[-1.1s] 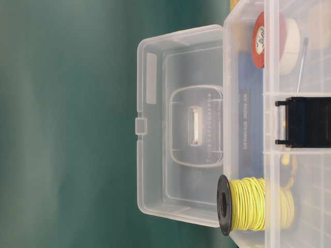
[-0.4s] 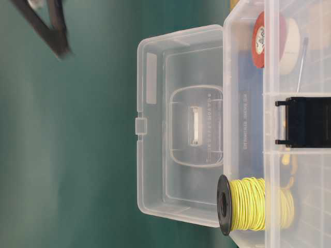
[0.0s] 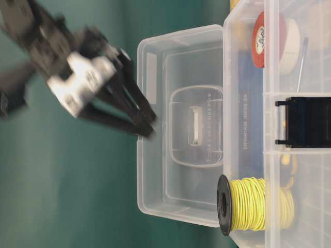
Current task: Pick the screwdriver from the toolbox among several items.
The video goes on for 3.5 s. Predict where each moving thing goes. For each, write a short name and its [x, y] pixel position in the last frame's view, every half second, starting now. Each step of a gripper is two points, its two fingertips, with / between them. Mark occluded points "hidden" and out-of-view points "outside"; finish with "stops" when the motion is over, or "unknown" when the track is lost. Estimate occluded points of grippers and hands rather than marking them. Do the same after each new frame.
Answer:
yellow and black screwdriver: [294, 119] [294, 119] [297, 121] [309, 144] [320, 167] [327, 181] hidden hidden
black robot gripper: [151, 137]/[156, 120] [274, 161]/[258, 141] [296, 159]/[286, 145] [309, 180]/[302, 162] [323, 201]/[319, 179] [330, 213]/[328, 189] outside [328, 183]/[311, 168]

